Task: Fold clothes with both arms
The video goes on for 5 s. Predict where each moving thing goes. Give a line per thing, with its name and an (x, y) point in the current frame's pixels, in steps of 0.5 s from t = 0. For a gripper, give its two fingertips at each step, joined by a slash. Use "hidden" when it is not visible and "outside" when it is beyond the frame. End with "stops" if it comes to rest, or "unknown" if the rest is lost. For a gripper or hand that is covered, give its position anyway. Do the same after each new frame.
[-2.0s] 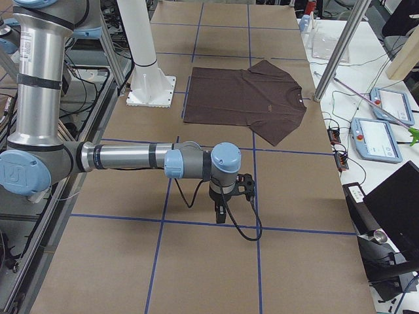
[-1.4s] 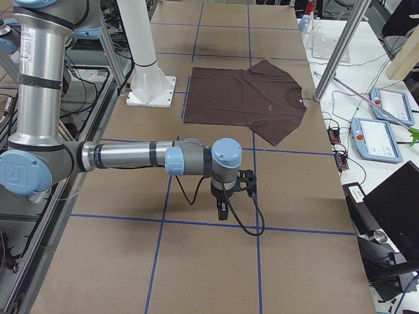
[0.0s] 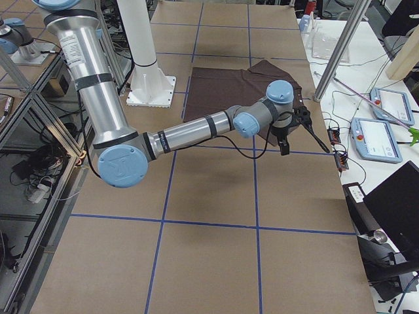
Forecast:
robot's right gripper: (277, 138)/(283, 156) (280, 124)/(282, 138) (277, 131)/(278, 141) (276, 135)/(277, 144) (274, 137)/(275, 145) (274, 138)/(275, 146) (274, 139)/(275, 147) (275, 143)/(275, 144) (278, 133)/(278, 133) (276, 109)/(275, 110) (274, 105)/(274, 106)

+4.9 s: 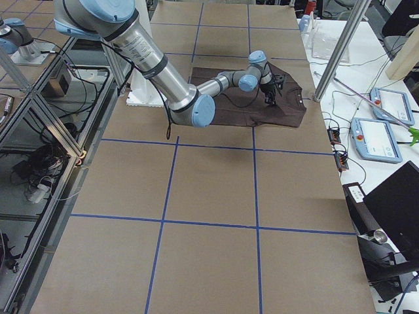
robot's left gripper: outside outside outside/(268, 6) (272, 27)/(269, 32) (270, 49)/(270, 54) (267, 56)/(267, 61) (266, 59)/(266, 63) (266, 60)/(266, 64) (265, 60)/(265, 64) (265, 62)/(265, 64) (268, 64)/(268, 64)
robot's right gripper: (274, 105)/(274, 106) (280, 95)/(279, 104) (291, 97)/(293, 111) (294, 122)/(299, 138) (291, 127)/(297, 144) stops

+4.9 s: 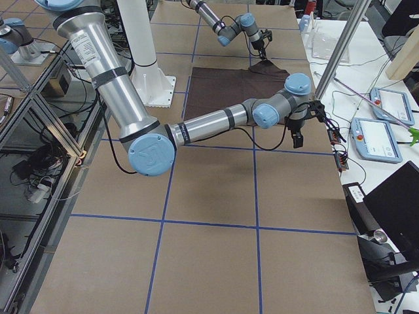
robot's left gripper: (267, 63)/(267, 64) (269, 68)/(269, 68) (270, 73)/(270, 74) (266, 67)/(266, 74) (251, 59)/(249, 65) (223, 60)/(220, 64) (203, 67)/(202, 70) (198, 68)/(198, 71) (197, 67)/(197, 70) (195, 68)/(195, 71) (194, 70)/(194, 70)
robot's right gripper: (290, 130)/(296, 147) (291, 129)/(296, 146) (290, 129)/(296, 146) (285, 120)/(290, 136) (249, 98)/(249, 114) (212, 96)/(208, 110) (199, 98)/(195, 112) stops

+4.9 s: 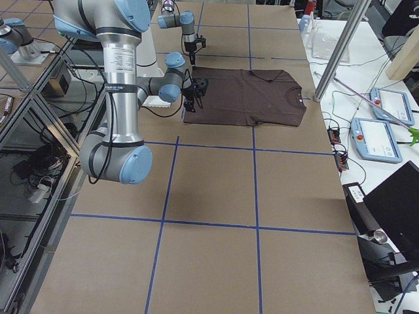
robot's left gripper: (194, 70)/(194, 70) (194, 70)/(194, 70) (194, 70)/(194, 70) (194, 70)/(194, 70) (194, 69)/(194, 69) (194, 69)/(194, 69) (194, 68)/(194, 69) (190, 60)/(190, 60) (183, 36)/(183, 36) (207, 33)/(207, 33) (232, 38)/(232, 38)
robot's right gripper: (199, 99)/(194, 112) (195, 102)/(191, 112) (188, 111)/(184, 119) (187, 115)/(182, 122) (187, 117)/(183, 123) (187, 118)/(184, 123) (186, 120)/(186, 121) (188, 106)/(188, 106) (180, 83)/(180, 83) (203, 79)/(203, 79) (239, 81)/(239, 82)

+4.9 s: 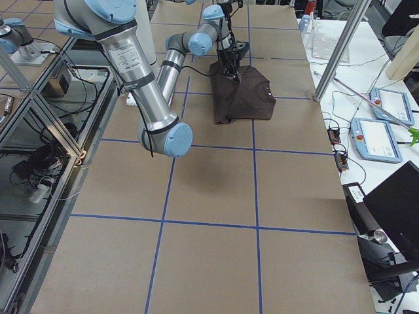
robot's left gripper: (229, 36)/(229, 36) (245, 51)/(245, 51) (253, 59)/(253, 59) (255, 62)/(255, 62) (253, 57)/(253, 62) (234, 55)/(232, 61) (220, 64)/(220, 68) (216, 67)/(216, 70) (213, 68)/(214, 71) (213, 69)/(213, 70) (218, 66)/(218, 66)
robot's right gripper: (234, 80)/(234, 80) (259, 90)/(259, 91) (270, 104)/(270, 104) (270, 110)/(270, 111) (271, 106)/(269, 112) (270, 98)/(267, 110) stops

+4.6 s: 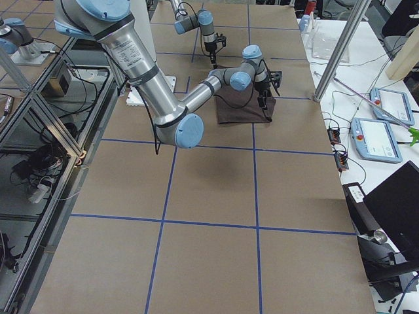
dark brown T-shirt: (244, 95) (244, 95) (244, 95) (244, 95) (244, 95) (244, 94) (244, 92) (248, 86) (263, 75) stops
robot's left gripper: (215, 69)/(215, 69) (219, 65)/(219, 67) (219, 64)/(218, 69) (218, 66)/(218, 69) (218, 67)/(218, 69) (218, 68)/(218, 68) (223, 64)/(223, 64) (252, 53)/(252, 53) (282, 53)/(282, 53) (286, 44)/(285, 49) (284, 38)/(281, 46)
robot's right gripper: (269, 97)/(266, 109) (269, 98)/(266, 110) (269, 99)/(265, 111) (269, 99)/(265, 111) (268, 100)/(265, 112) (268, 100)/(265, 112) (268, 100)/(265, 112) (268, 100)/(265, 112) (268, 98)/(265, 110) (268, 91)/(264, 103) (267, 83)/(263, 93)

